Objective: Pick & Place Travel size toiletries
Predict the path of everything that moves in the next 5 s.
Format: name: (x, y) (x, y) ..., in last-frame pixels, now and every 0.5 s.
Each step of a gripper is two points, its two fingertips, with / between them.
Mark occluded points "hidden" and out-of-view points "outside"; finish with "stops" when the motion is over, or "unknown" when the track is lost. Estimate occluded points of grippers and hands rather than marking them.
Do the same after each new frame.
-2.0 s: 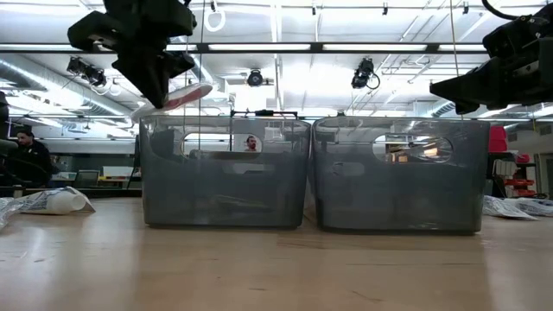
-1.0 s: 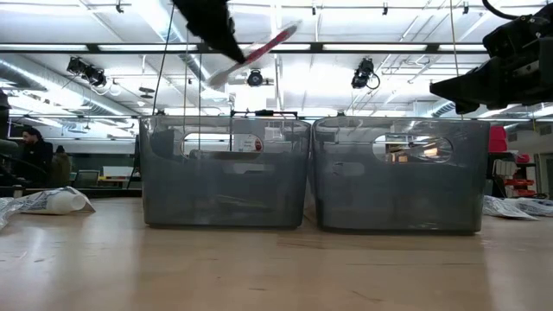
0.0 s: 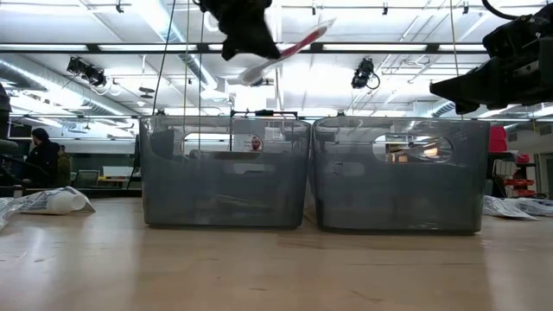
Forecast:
red toothbrush in clear wrapper: (286, 54) (291, 57) (295, 60) (301, 68) (314, 101) (322, 125) (321, 124) hidden hidden hidden hidden
robot's left gripper: (277, 59)/(278, 57) (291, 56)/(293, 53) (290, 62)/(291, 60) (298, 70)/(299, 68) (313, 107)/(315, 105) (319, 126)/(321, 124) (326, 119)/(329, 117) (326, 125)/(329, 122) (327, 140)/(329, 137) (323, 143)/(332, 135) (321, 145)/(336, 131)

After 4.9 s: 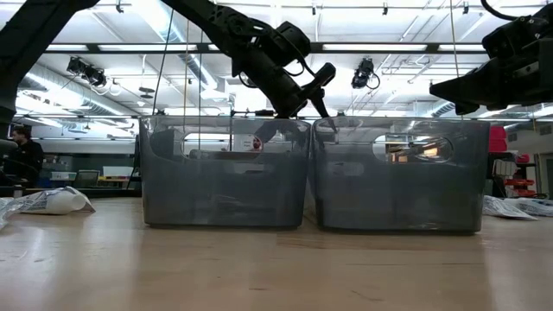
robot's left gripper: (321, 145)/(336, 131) (324, 138)/(337, 126) (327, 134)/(332, 130) (325, 113)/(326, 113) (310, 73)/(311, 72) (291, 58)/(292, 58) (257, 63)/(257, 63) (222, 72)/(222, 71) (183, 76)/(183, 75) (147, 66)/(145, 66) (120, 55)/(113, 54)

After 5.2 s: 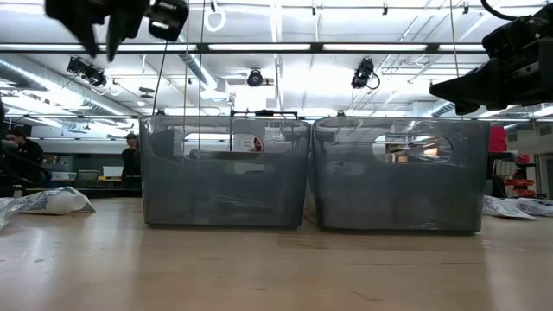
robot's left gripper: (110, 58)/(95, 55) (100, 89)/(58, 85) (79, 137)/(25, 134) (60, 164)/outside (22, 175)/outside (4, 195)/outside (25, 193)/outside (9, 216)/outside (4, 225)/outside outside outside

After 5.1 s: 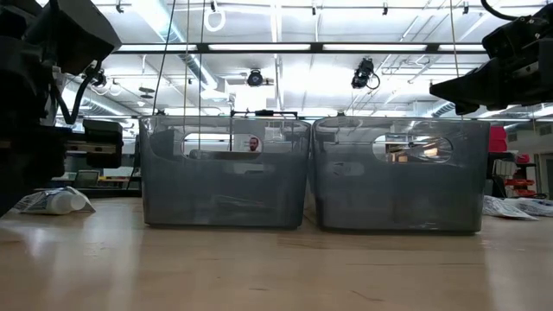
flat clear toiletry packet: hidden (1, 210) (1, 193) (6, 161) (12, 124) (73, 63) (146, 21) (195, 48) (212, 55) (221, 77) (230, 98)
robot's left gripper: outside outside outside outside (17, 131)/outside (93, 53)/(71, 49) (142, 29)/(127, 25) (186, 55)/(177, 51) (210, 53)/(205, 48) (230, 55)/(226, 50) (229, 89)/(225, 85)

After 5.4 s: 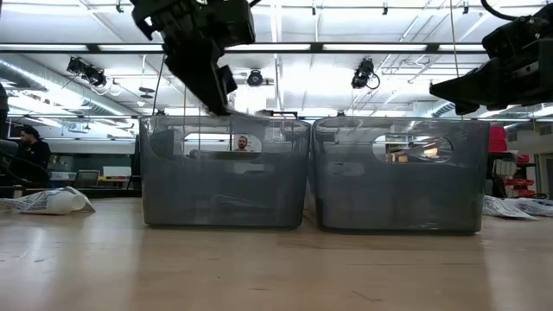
flat clear toiletry packet: (238, 116) (241, 133) (242, 145) (237, 162) (224, 203) stops
robot's left gripper: (227, 118)/(223, 114) (234, 129)/(231, 124) (228, 152)/(225, 148) (229, 152)/(225, 148) (234, 152)/(227, 142) (232, 150)/(224, 140) (232, 128)/(229, 125) (234, 102)/(234, 102) (209, 75)/(208, 75) (197, 73)/(196, 72) (165, 87)/(165, 87)

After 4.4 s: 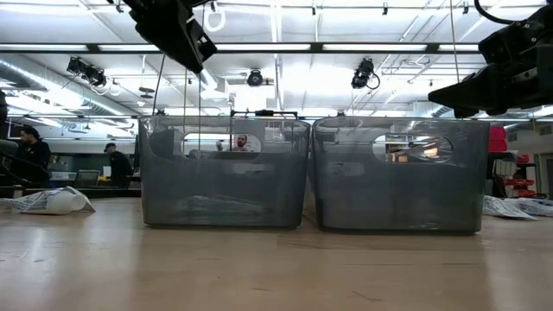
robot's left gripper: (199, 71)/(199, 71) (170, 87)/(170, 87) (144, 103)/(144, 103) (105, 139)/(104, 139) (99, 144)/(94, 144) (90, 163)/(62, 161) (104, 166)/(61, 166) (89, 188)/(43, 189) (87, 200)/(41, 203) (83, 204)/(39, 206) (75, 204)/(48, 206)

